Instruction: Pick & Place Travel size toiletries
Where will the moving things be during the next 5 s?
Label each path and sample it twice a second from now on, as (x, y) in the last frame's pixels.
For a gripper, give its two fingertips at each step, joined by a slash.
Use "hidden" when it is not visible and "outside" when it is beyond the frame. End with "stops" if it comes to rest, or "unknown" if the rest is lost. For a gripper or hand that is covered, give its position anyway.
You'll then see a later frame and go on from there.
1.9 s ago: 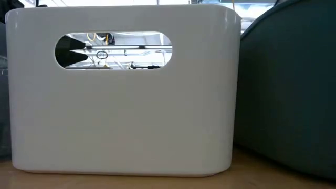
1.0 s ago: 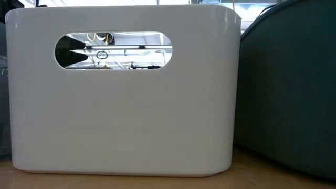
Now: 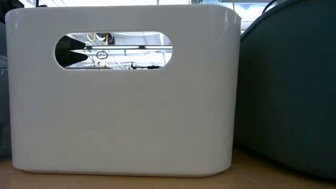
left gripper: (86, 46)/(88, 57) (86, 46)/(88, 57) (86, 46)/(88, 57) (86, 46)/(88, 57) (86, 46)/(88, 57) (86, 46)/(88, 57) (86, 46)/(88, 57) (86, 46)/(88, 57) (86, 41)/(88, 54) (87, 36)/(88, 50) (100, 44)/(97, 58)
right gripper: outside outside outside outside outside outside outside outside outside (228, 25)/(231, 30) (213, 18)/(215, 24)

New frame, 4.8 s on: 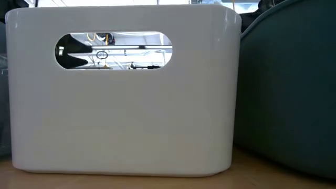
pink toiletry pack: hidden hidden hidden hidden hidden hidden (14, 11) (2, 19) hidden hidden hidden
clear bag with red toiletry: hidden hidden hidden hidden hidden hidden hidden (96, 39) (109, 69) stops
left gripper: (92, 49)/(88, 62) (111, 35)/(109, 51) (169, 15)/(167, 32) (177, 14)/(176, 27) (186, 13)/(184, 23) (123, 11)/(123, 17) (13, 6)/(16, 12) (4, 12)/(11, 23) (29, 38)/(44, 44) (82, 77)/(96, 74) (86, 80)/(100, 78)
right gripper: (220, 20)/(223, 25) (202, 16)/(204, 21) (192, 13)/(193, 18) (189, 12)/(191, 20) (187, 10)/(190, 21) (184, 11)/(187, 23) (181, 13)/(184, 25) (181, 13)/(184, 26) (183, 15)/(185, 28) stops

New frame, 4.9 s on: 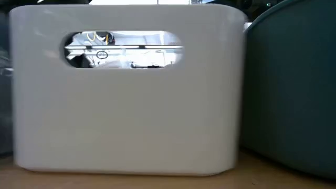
white plastic bin: (128, 89) (136, 90) stops
clear bag with red toiletry: (110, 69) (111, 70) (92, 41) (74, 12) (9, 6) hidden (10, 129) stops
left gripper: (84, 81)/(100, 79) (94, 77)/(99, 75) (79, 45)/(83, 43) (64, 13)/(68, 11) (8, 3)/(13, 2) (1, 13)/(15, 11) (1, 11)/(16, 3) (46, 15)/(58, 22) (83, 28)/(87, 41) (104, 33)/(100, 44) (127, 20)/(125, 34)
right gripper: (183, 16)/(185, 28) (183, 16)/(185, 28) (183, 15)/(185, 28) (183, 15)/(185, 27) (184, 13)/(186, 25) (184, 13)/(186, 25) (210, 24)/(213, 37) outside outside outside outside

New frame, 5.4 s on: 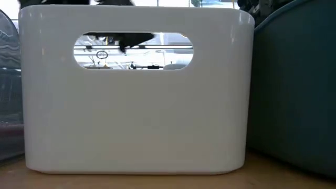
teal and white toiletry pack: (196, 2) hidden (206, 5) (200, 4) (178, 2) hidden (12, 12) (10, 120) stops
left gripper: (153, 18)/(155, 36) (197, 9)/(196, 23) (207, 6)/(206, 20) (204, 5)/(202, 11) (180, 0)/(177, 3) outside (1, 4)/(16, 9) (1, 4)/(18, 4) outside outside (104, 8)/(101, 22)
right gripper: (215, 15)/(217, 19) (218, 13)/(219, 18) (218, 13)/(220, 18) (220, 13)/(223, 22) (223, 14)/(226, 27) (223, 14)/(225, 27) (222, 14)/(225, 27) (223, 15)/(226, 27) (239, 37)/(242, 50) outside outside

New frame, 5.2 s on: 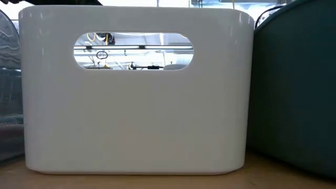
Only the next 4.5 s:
clear wrapped toiletry: hidden hidden hidden (223, 6) (214, 3) (200, 4) (196, 4) (196, 4) hidden (12, 5)
left gripper: (104, 8)/(101, 22) (103, 9)/(101, 24) (105, 11)/(103, 27) (115, 17)/(115, 33) (144, 15)/(143, 31) (190, 4)/(185, 21) (208, 4)/(204, 16) (201, 6)/(199, 11) (180, 1)/(179, 5) (41, 3)/(45, 7)
right gripper: outside outside outside (227, 25)/(229, 29) (220, 18)/(222, 23) (210, 15)/(212, 19) (207, 13)/(209, 19) (209, 13)/(211, 22) (213, 13)/(215, 25) (224, 22)/(227, 35)

